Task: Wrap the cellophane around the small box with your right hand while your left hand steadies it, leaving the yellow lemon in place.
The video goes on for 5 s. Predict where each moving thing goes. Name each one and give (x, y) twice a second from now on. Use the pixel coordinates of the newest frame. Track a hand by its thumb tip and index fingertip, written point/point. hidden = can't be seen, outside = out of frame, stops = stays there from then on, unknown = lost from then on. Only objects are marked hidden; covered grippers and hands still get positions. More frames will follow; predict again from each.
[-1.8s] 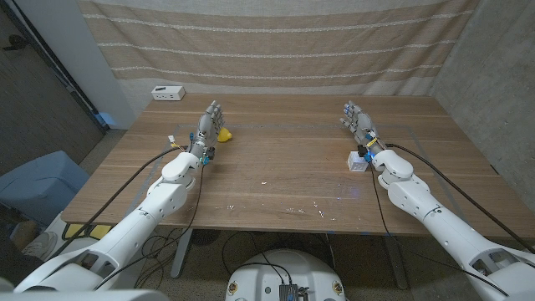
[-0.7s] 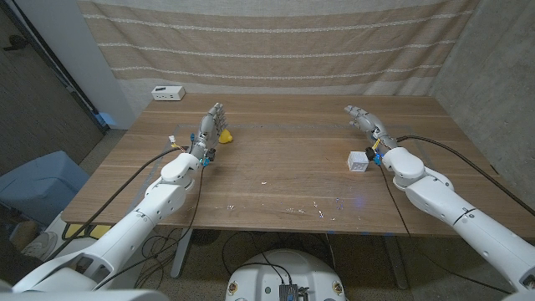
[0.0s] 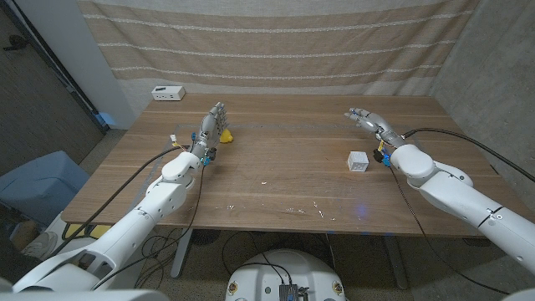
yellow lemon: (223, 135) (224, 135) (212, 132) (194, 138) (189, 139) stops
left robot hand: (217, 110)/(220, 102) (219, 110)/(223, 102) (222, 112)/(226, 105) (223, 112)/(227, 105) (222, 105)/(227, 97) (221, 97)/(227, 88) (218, 95)/(224, 84) stops
right robot hand: (355, 125)/(344, 115) (348, 122)/(351, 115) (349, 127)/(355, 120) (350, 133)/(357, 125) (350, 139)/(358, 129) (350, 145)/(358, 134) (350, 151)/(359, 140) (349, 155)/(360, 145) (349, 157)/(359, 149) (351, 159)/(360, 150) (353, 159)/(360, 148)

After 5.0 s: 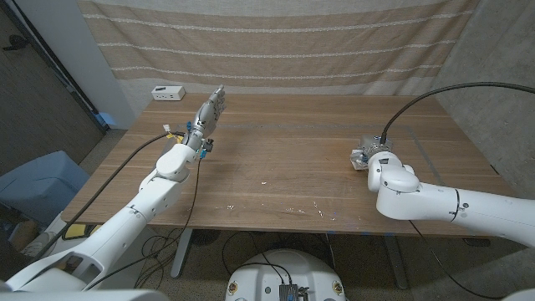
small white box: (361, 160) (354, 152) (344, 145) (332, 140) (318, 141) (308, 145) (300, 149) (294, 152) (288, 156) (286, 158) (285, 160)
left robot hand: (216, 96)/(222, 85) (214, 100)/(221, 89) (211, 103)/(219, 91) (208, 105)/(215, 93) (205, 106)/(213, 94) (204, 107)/(212, 95) stops
right robot hand: (353, 159)/(360, 148) (347, 153)/(352, 141) (337, 147)/(341, 135) (324, 141)/(329, 130) (311, 140)/(314, 129) (300, 144)/(303, 133) (292, 147)/(295, 137) (286, 150)/(288, 140) (280, 154)/(282, 143) (278, 157)/(280, 146) (277, 159)/(279, 148)

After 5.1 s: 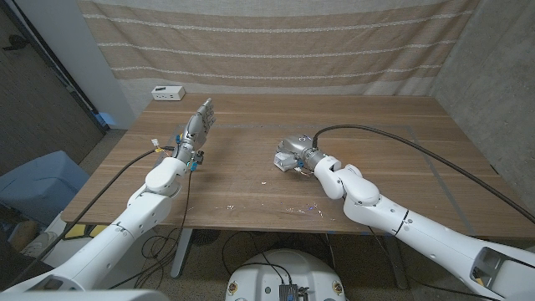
small white box: (285, 161) (286, 160) (292, 158) (297, 156) stops
clear cellophane sheet: (280, 171) (282, 170) (287, 169) (291, 168) stops
right robot hand: (277, 160)/(278, 149) (278, 159)/(278, 148) (280, 159)/(283, 146) (284, 155)/(289, 143) (288, 140)/(293, 131) (303, 128)/(306, 118) (312, 129)/(316, 114) (319, 133)/(324, 119) (323, 135)/(331, 124) (323, 136)/(331, 127) (324, 135)/(330, 129)

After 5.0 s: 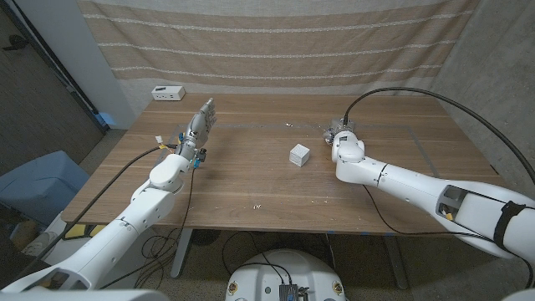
clear cellophane sheet: (293, 166) (293, 163) (293, 163) (292, 164) (291, 166) (290, 167) (289, 168) (288, 169) (288, 171) (285, 171) (283, 171)
left robot hand: (205, 110)/(212, 98) (206, 110)/(212, 97) (206, 110)/(214, 98) (208, 110)/(215, 98) (209, 110)/(217, 98) (210, 110)/(218, 97) (211, 109)/(219, 97) stops
right robot hand: (324, 135)/(330, 129) (325, 135)/(330, 130) (325, 134)/(328, 128) (322, 136)/(324, 129) (318, 138)/(321, 130) (314, 142)/(317, 134) (310, 146)/(313, 137) (307, 151)/(309, 142) (295, 158)/(304, 146) (299, 156)/(306, 146) (299, 155)/(306, 140)

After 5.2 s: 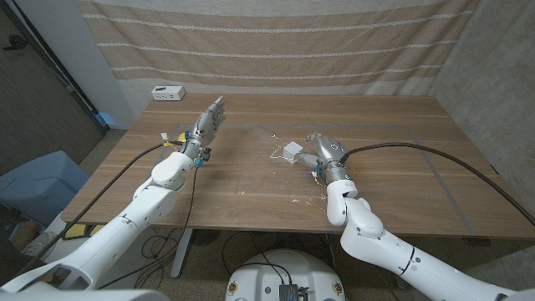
left robot hand: (214, 109)/(222, 96) (212, 109)/(220, 97) (212, 109)/(220, 97) (216, 110)/(224, 97) (224, 114)/(231, 99) (232, 124)/(234, 110) (236, 136)/(238, 121) (234, 153)/(239, 136) (230, 171)/(240, 152) (225, 184)/(237, 164) (227, 187)/(241, 165)
right robot hand: (298, 155)/(306, 138) (287, 149)/(302, 143) (282, 146)/(297, 145) (279, 140)/(292, 140) (278, 140)/(290, 140) (277, 149)/(286, 146) (277, 155)/(283, 150) (280, 155)/(286, 151) stops

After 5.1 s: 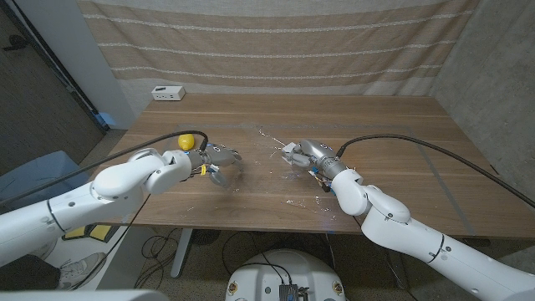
clear cellophane sheet: (279, 171) (279, 171) (278, 172) (277, 173) (280, 172) (285, 171) (290, 170) (296, 169) (301, 168) (306, 170) (308, 171)
left robot hand: (227, 187)/(242, 165) (233, 190)/(245, 166) (235, 187)/(246, 165) (239, 177)/(246, 160) (245, 160)/(248, 147) (251, 148)/(252, 138) (258, 141)/(258, 130) (268, 138)/(267, 126) (277, 137)/(277, 126) (287, 147)/(289, 135) (293, 152)/(296, 140)
right robot hand: (282, 153)/(289, 152) (282, 154)/(290, 153) (281, 153)/(290, 153) (281, 153)/(290, 154) (282, 157)/(291, 154) (284, 164)/(290, 155) (284, 166)/(290, 156) (285, 166)/(291, 156) (288, 164)/(292, 155) (298, 153)/(295, 151) (303, 146)/(297, 148)

